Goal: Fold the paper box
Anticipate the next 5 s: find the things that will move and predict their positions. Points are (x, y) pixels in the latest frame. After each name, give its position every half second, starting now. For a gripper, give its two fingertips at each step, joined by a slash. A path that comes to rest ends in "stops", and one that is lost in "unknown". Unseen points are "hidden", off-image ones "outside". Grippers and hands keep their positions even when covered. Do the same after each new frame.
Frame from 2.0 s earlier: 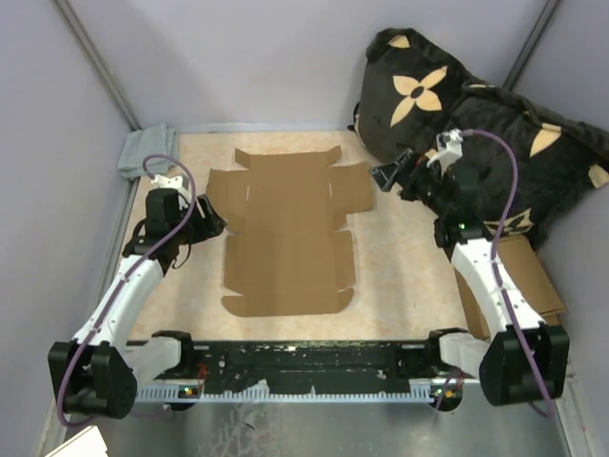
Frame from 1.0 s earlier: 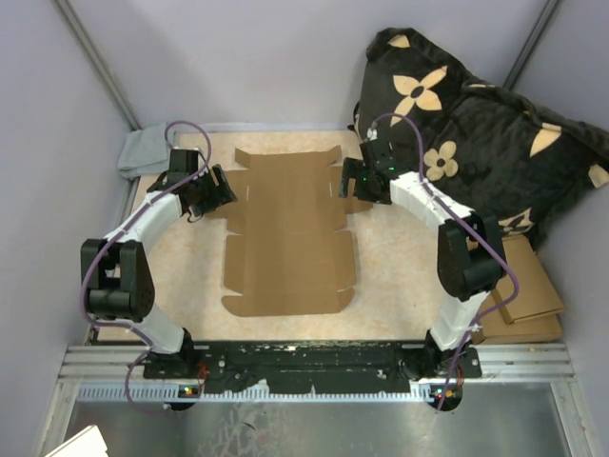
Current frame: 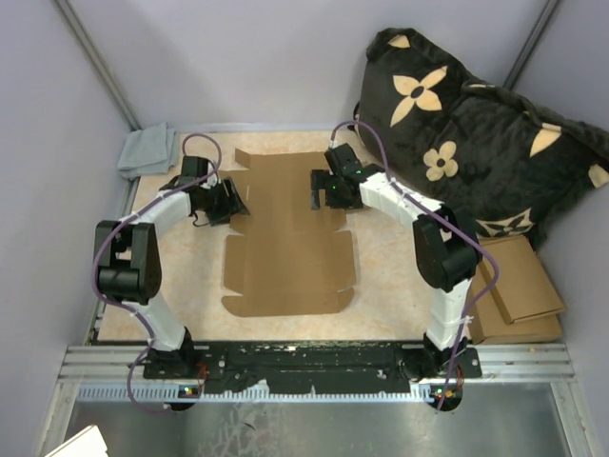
robot's left gripper: (233, 220)/(248, 212) (247, 219)/(261, 212) (253, 226)/(266, 219) (256, 230)/(269, 222) (260, 232)/(274, 225) (261, 233)/(276, 227) (262, 234)/(276, 228) (245, 223)/(264, 218) (231, 174)/(250, 166) (231, 162)/(248, 154) (234, 170)/(250, 162)
robot's right gripper: (314, 208)/(343, 207) (309, 214)/(337, 212) (314, 205)/(343, 203) (317, 206)/(347, 206) (315, 215)/(344, 215) (303, 224)/(331, 221) (304, 224)/(331, 222) (309, 215)/(339, 210) (322, 152)/(351, 152) (321, 161)/(348, 160) (314, 154)/(340, 154)

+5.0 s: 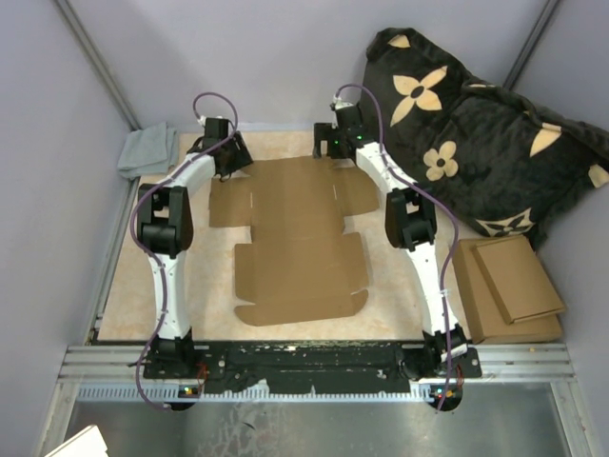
brown cardboard box blank: (297, 235) (297, 235) (298, 237) (300, 240) (301, 242) (302, 244) (302, 244) (305, 249) (304, 247) (304, 257) (302, 263)
robot's left gripper: (235, 169)/(251, 161) (246, 159)/(260, 152) (261, 163)/(273, 156) (263, 166)/(275, 159) (251, 161)/(265, 154) (245, 157)/(260, 151) (254, 163)/(261, 160) (259, 165)/(259, 165) (248, 145)/(248, 145) (248, 172)/(248, 172) (246, 186)/(246, 186)
robot's right gripper: (314, 155)/(340, 154) (308, 153)/(333, 152) (299, 156)/(324, 154) (293, 165)/(316, 163) (309, 162)/(336, 161) (328, 157)/(356, 155) (333, 160)/(356, 158) (333, 164)/(356, 162) (341, 164)/(363, 163) (363, 177)/(386, 175) (360, 191)/(378, 188)

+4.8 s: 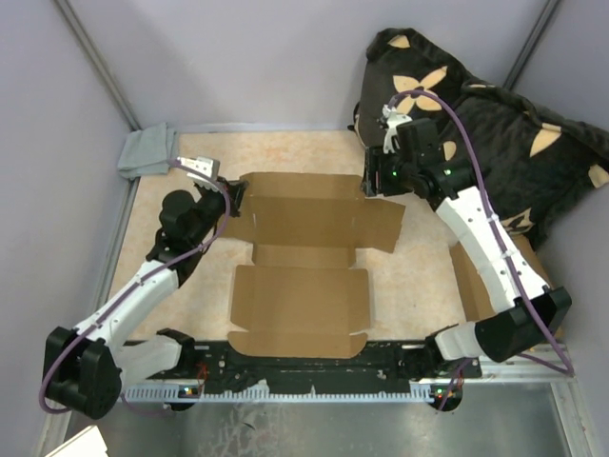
brown cardboard box blank: (303, 262) (301, 264) (301, 267) (289, 287) (289, 294) (299, 284) (309, 274) (307, 274) (301, 269) (295, 264) (298, 269)
robot's left gripper: (246, 181)/(246, 181) (246, 185)/(246, 185) (248, 189)/(248, 189) (234, 183)/(252, 194) (226, 192)/(244, 200) (231, 201)/(247, 207) (234, 211)/(246, 214) (240, 216)/(240, 216) (242, 208)/(242, 208) (240, 201)/(240, 201) (244, 202)/(244, 202)
robot's right gripper: (361, 187)/(380, 185) (361, 192)/(370, 190) (361, 197)/(363, 197) (354, 212)/(354, 212) (356, 225)/(356, 225) (360, 208)/(360, 208) (358, 205)/(358, 205) (349, 213)/(367, 208) (348, 204)/(371, 198) (351, 202)/(366, 199) (355, 213)/(359, 212)

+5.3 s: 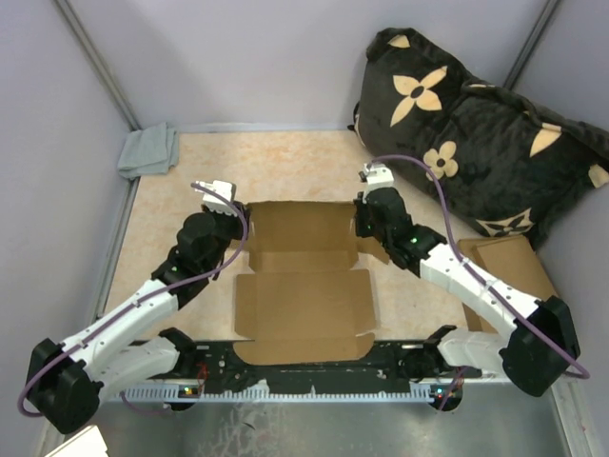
brown cardboard box blank: (304, 277) (311, 285) (316, 280) (317, 275) (311, 271) (298, 271) (293, 272) (288, 274) stops
robot's left gripper: (241, 205)/(249, 206) (243, 212)/(252, 213) (244, 209)/(257, 211) (248, 214)/(256, 216) (250, 213)/(250, 213) (237, 214)/(237, 214) stops
robot's right gripper: (357, 215)/(357, 215) (358, 215)/(358, 215) (362, 212)/(362, 212) (362, 203)/(362, 203) (355, 203)/(355, 203) (337, 203)/(365, 200) (395, 185)/(415, 189) (377, 204)/(390, 205) (363, 210)/(374, 208) (361, 223)/(373, 222) (347, 230)/(358, 226)

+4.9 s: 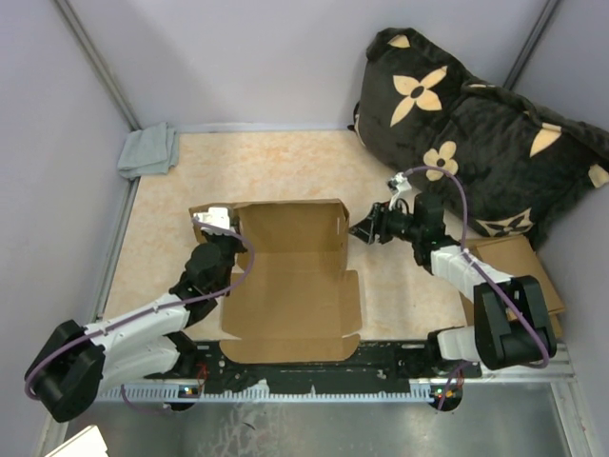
brown cardboard box blank: (286, 276) (286, 280) (286, 283) (290, 285) (293, 284) (298, 276) stops
robot's left gripper: (237, 216)/(237, 216) (234, 225)/(234, 225) (235, 231)/(235, 231) (242, 234)/(242, 234) stops
robot's right gripper: (349, 229)/(360, 225) (343, 235)/(355, 228) (338, 244)/(350, 235) (328, 251)/(343, 242) (330, 243)/(349, 234) (336, 238)/(351, 232) (340, 235)/(358, 228) (341, 232)/(363, 222) (346, 216)/(361, 209) (347, 214)/(358, 209) (345, 198)/(353, 195)

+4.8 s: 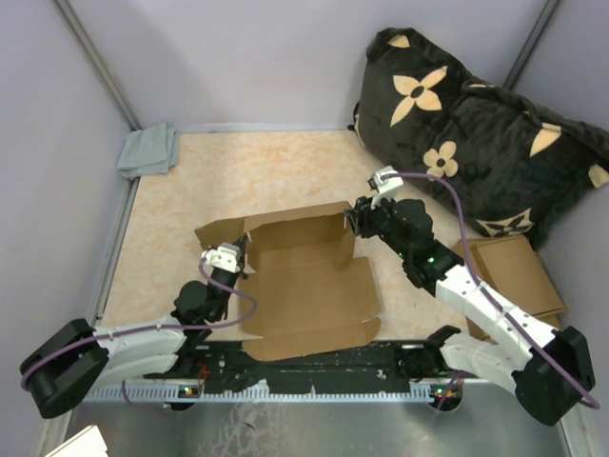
robot's right gripper: (346, 209)/(356, 205) (343, 199)/(349, 197) (345, 215)/(351, 212) (350, 211)/(363, 206) (355, 236)/(373, 230) (351, 250)/(372, 243) (342, 242)/(363, 235) (344, 234)/(366, 225) (344, 233)/(364, 225) (358, 229)/(382, 221) (360, 245)/(381, 238)

